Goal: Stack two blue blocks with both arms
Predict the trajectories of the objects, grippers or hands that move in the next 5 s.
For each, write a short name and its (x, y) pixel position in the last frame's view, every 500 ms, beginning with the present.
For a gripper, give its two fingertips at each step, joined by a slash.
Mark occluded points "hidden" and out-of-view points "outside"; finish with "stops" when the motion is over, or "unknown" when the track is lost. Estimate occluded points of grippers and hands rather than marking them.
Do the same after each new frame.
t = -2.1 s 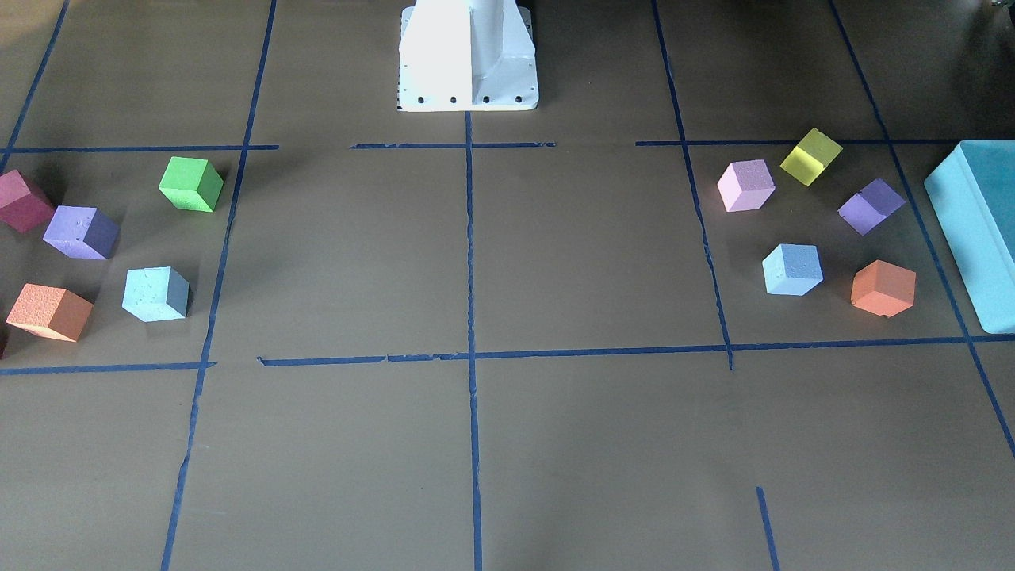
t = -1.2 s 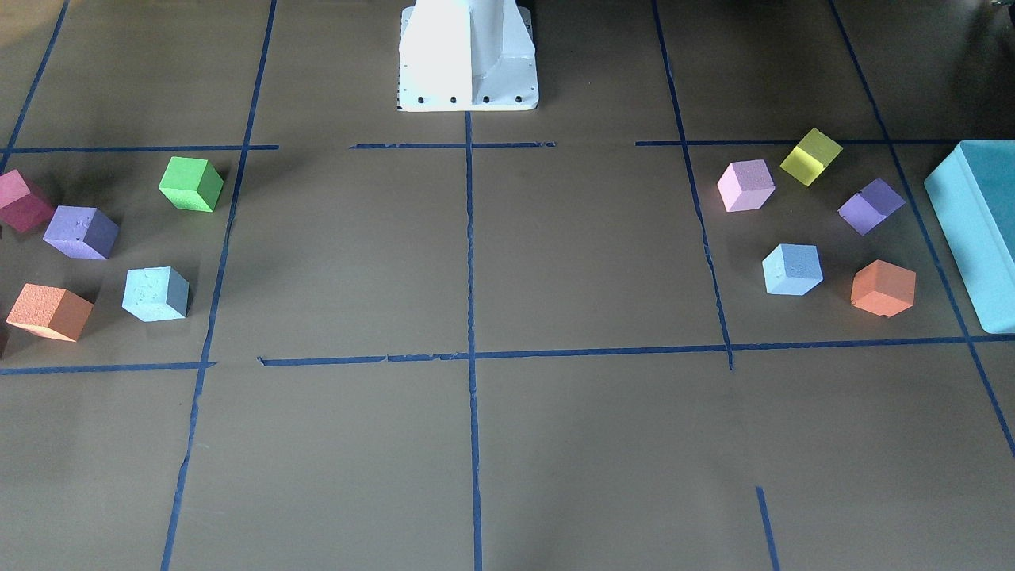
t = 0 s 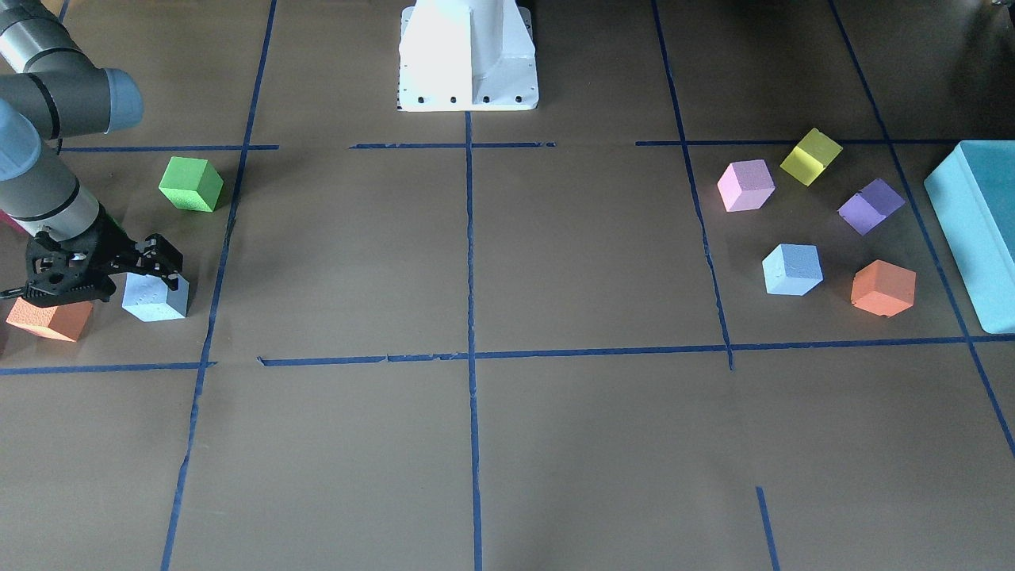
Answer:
light blue block: (155, 293) (171, 296) (187, 298) (310, 297) (448, 295) (464, 292) (477, 290) stops
robot's left gripper: outside outside outside outside outside outside outside outside outside outside outside/(961, 225)
robot's right gripper: (174, 291)/(111, 300) (186, 292)/(128, 301) (202, 294)/(163, 301) (355, 300)/(316, 302) (486, 297)/(449, 294) (501, 294)/(460, 291) (510, 291)/(449, 290) (335, 310)/(262, 319) (18, 280)/outside outside outside

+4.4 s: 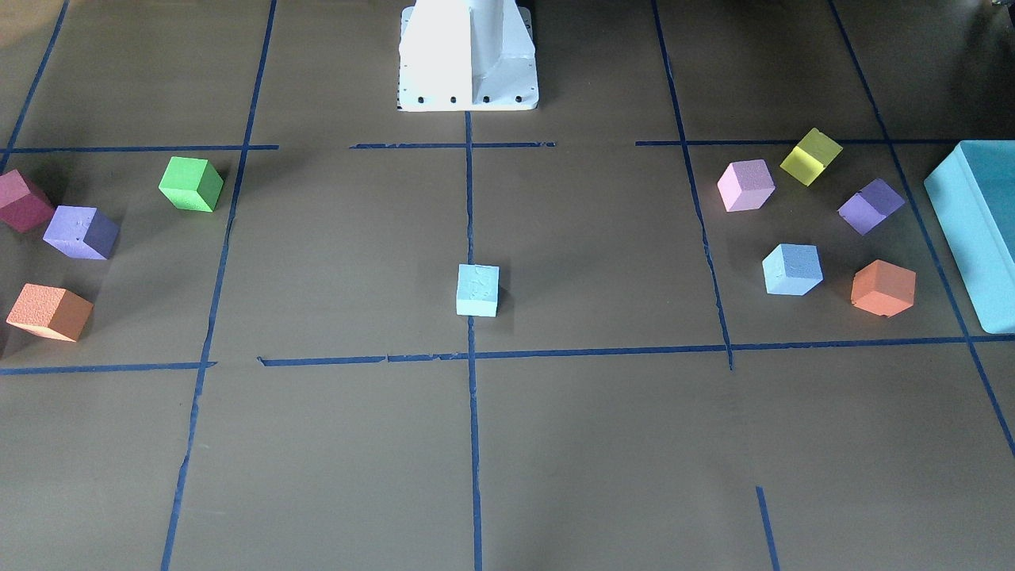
light blue block: (791, 270) (791, 270) (791, 270) (790, 270) (787, 270) (784, 270) (697, 267) (618, 266) (553, 269) (487, 272) (479, 272)
robot's left gripper: outside outside/(979, 221) (895, 265)/(839, 256) (834, 270)/(781, 265) (816, 278)/(765, 273) (796, 282)/(764, 279) (742, 276)/(708, 273) (566, 271)/(529, 271) (493, 267)/(458, 266) (496, 276)/(461, 273) (502, 284)/(466, 281)

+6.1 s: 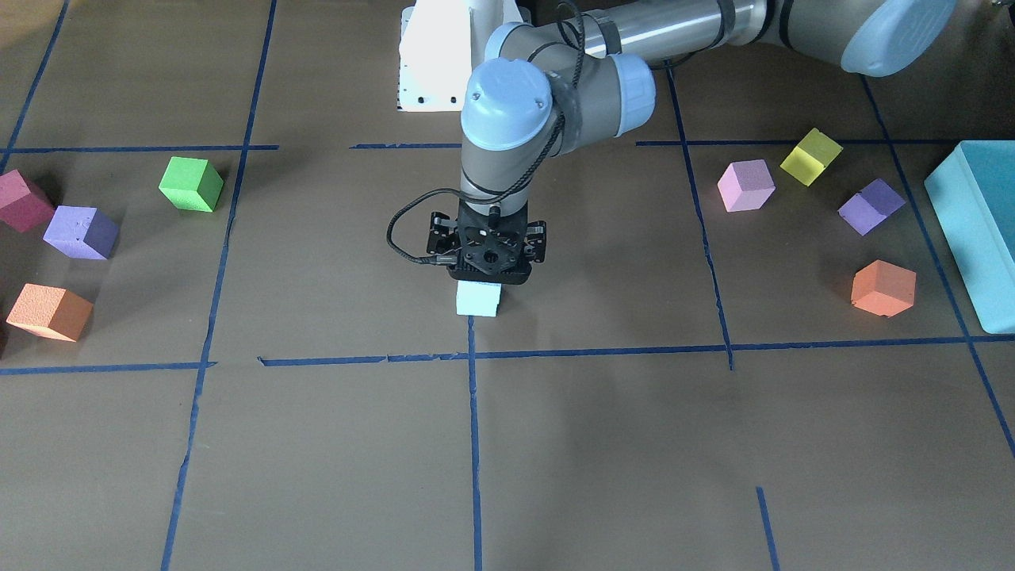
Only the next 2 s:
robot's left gripper: (517, 269)/(455, 263) (678, 273)/(613, 258) (979, 278)/(909, 259) outside outside

